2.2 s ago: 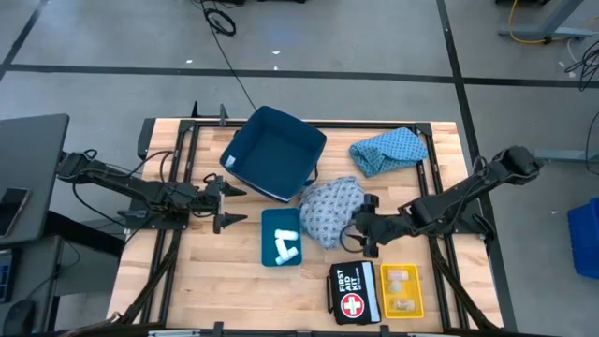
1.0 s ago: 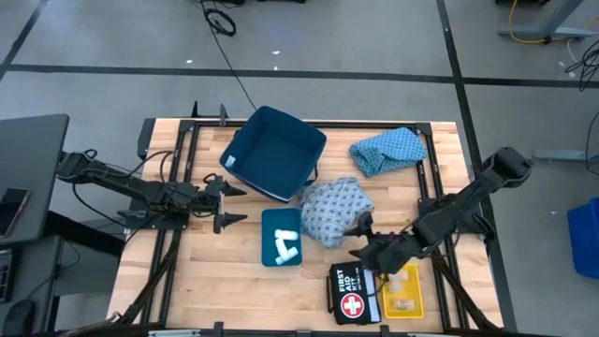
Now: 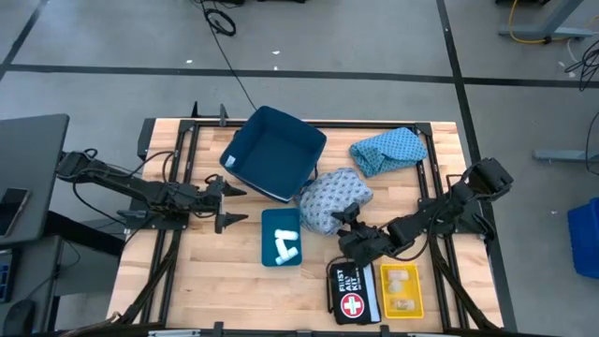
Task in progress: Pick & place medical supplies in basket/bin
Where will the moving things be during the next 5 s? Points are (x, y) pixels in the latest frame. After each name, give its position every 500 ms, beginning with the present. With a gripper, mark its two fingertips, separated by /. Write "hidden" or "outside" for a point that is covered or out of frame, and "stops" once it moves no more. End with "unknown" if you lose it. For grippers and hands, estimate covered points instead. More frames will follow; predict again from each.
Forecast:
light gray patterned gown: (332, 199) (334, 199) (337, 198) (325, 192) (310, 185) (295, 174) (279, 154) (278, 155) (277, 162) (278, 167) (277, 168)
robot's right gripper: (335, 229)/(332, 214) (334, 218)/(333, 213) (335, 211)/(335, 210) (330, 207)/(330, 206) (325, 188)/(325, 188) (303, 162)/(304, 161) (284, 140)/(284, 139) (277, 147)/(277, 146) (274, 168)/(273, 157) (283, 181)/(283, 172) (325, 192)/(326, 182)

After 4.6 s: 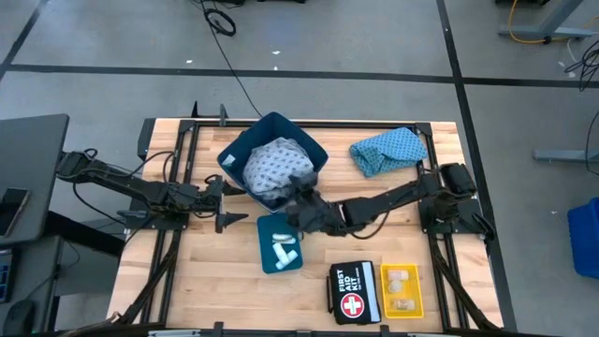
blue patterned gown: (387, 152) (387, 152) (387, 152) (387, 152) (383, 155) (378, 159) (374, 165) (370, 174) (358, 183) (338, 194) (318, 202)
robot's right gripper: (290, 184)/(289, 176) (336, 190)/(336, 180) (360, 181)/(364, 167) (375, 174)/(380, 161) (365, 176)/(371, 163) (356, 188)/(360, 176) (353, 192)/(354, 189) (354, 200)/(354, 199) (345, 204)/(345, 204) (333, 213)/(333, 213) (327, 211)/(327, 211)

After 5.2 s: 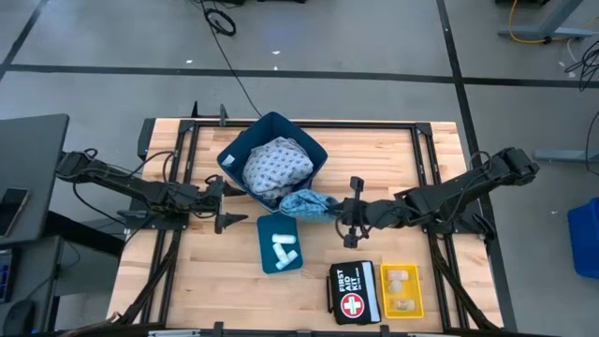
blue patterned gown: (310, 205) (301, 190) (290, 165) (283, 145) (281, 146) (283, 165) (281, 168) stops
robot's left gripper: (247, 194)/(248, 216) (247, 194)/(248, 216) (247, 194)/(248, 216) (247, 194)/(248, 216) (246, 195)/(248, 216) (247, 195)/(248, 216) (247, 194)/(249, 215) (247, 196)/(248, 217) (248, 197)/(248, 218) (249, 203)/(244, 226) (247, 203)/(242, 227)
robot's right gripper: (324, 209)/(324, 209) (318, 189)/(318, 189) (309, 160)/(309, 160) (294, 135)/(294, 135) (290, 135)/(290, 135) (291, 170)/(291, 170) (289, 184)/(288, 178) (287, 193)/(288, 178) (289, 203)/(291, 187) (292, 236)/(289, 218) (324, 255)/(314, 237)

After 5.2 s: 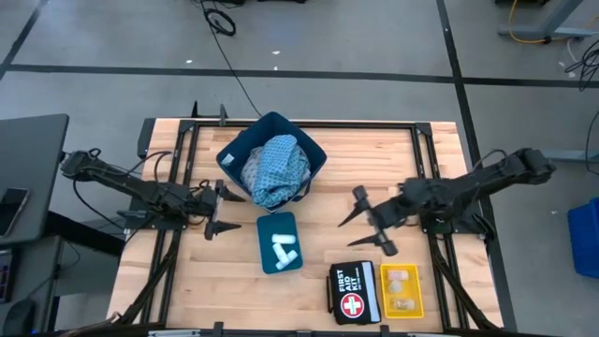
robot's left gripper: (246, 202)/(241, 225) (244, 194)/(243, 218) (244, 195)/(243, 218) (244, 196)/(243, 219) (243, 193)/(241, 217) (236, 193)/(230, 219) (234, 181)/(233, 206) (235, 178)/(235, 199) (237, 182)/(236, 202) (236, 176)/(237, 195) (236, 180)/(235, 201)
robot's right gripper: (347, 247)/(337, 228) (374, 242)/(364, 226) (379, 234)/(370, 218) (369, 205)/(368, 190) stops

